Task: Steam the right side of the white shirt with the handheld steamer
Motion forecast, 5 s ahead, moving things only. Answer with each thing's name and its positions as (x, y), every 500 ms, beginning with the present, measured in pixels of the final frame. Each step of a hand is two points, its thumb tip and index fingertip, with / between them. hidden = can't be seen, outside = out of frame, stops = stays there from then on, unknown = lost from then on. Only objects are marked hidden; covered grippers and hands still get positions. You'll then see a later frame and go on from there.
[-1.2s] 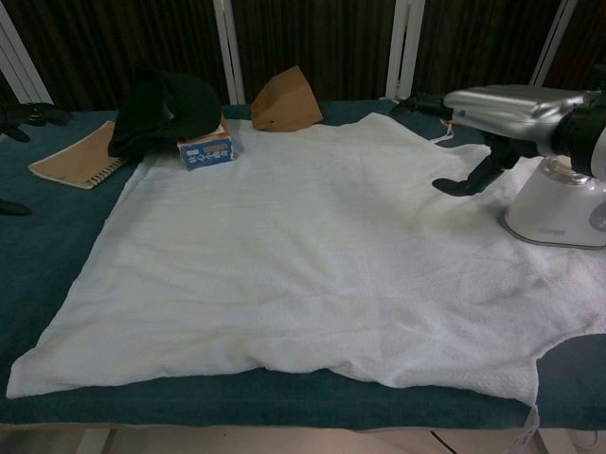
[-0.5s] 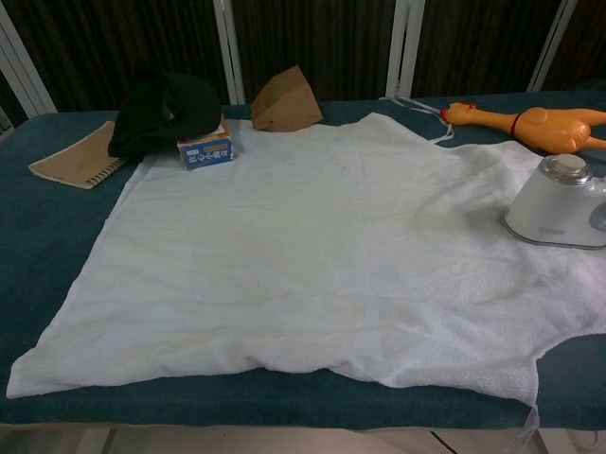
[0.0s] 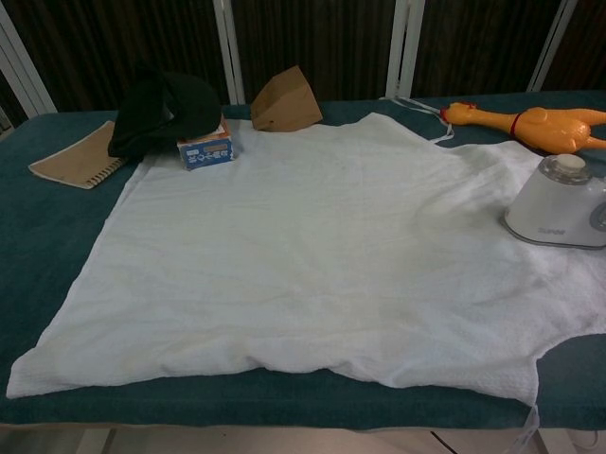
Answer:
white handheld steamer: (581, 205) (582, 205) (588, 207) (593, 210) (595, 214) (581, 183) (540, 148) (510, 187) (508, 233) (517, 200) (542, 167)
right robot hand: outside outside outside outside outside outside (566, 159)/(567, 123) (527, 193)/(523, 158) (528, 239)/(516, 201) (533, 205)/(526, 171) (553, 173)/(554, 140)

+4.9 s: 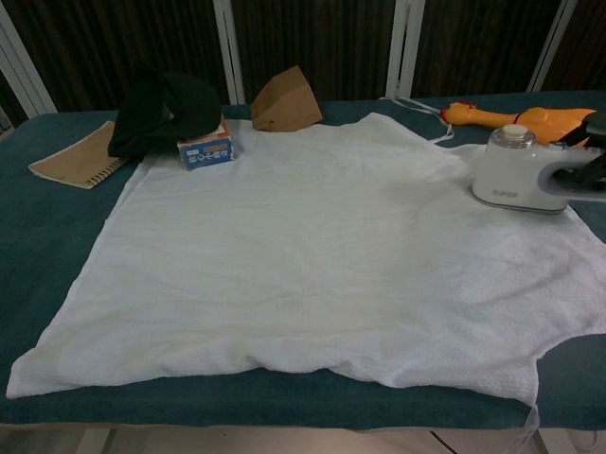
white handheld steamer: (544, 171) (534, 149) (521, 197) (544, 245) (541, 228) (531, 195) (535, 203) (550, 211) (563, 214) (584, 224) (589, 232)
right robot hand: (554, 177)/(555, 145) (548, 155)/(549, 121) (535, 203)/(530, 169) (570, 254)/(553, 213) (577, 235)/(554, 192) (556, 201)/(545, 163) (554, 208)/(543, 166) (575, 216)/(548, 148) (589, 213)/(564, 130) (604, 219)/(584, 130) (604, 227)/(587, 149)

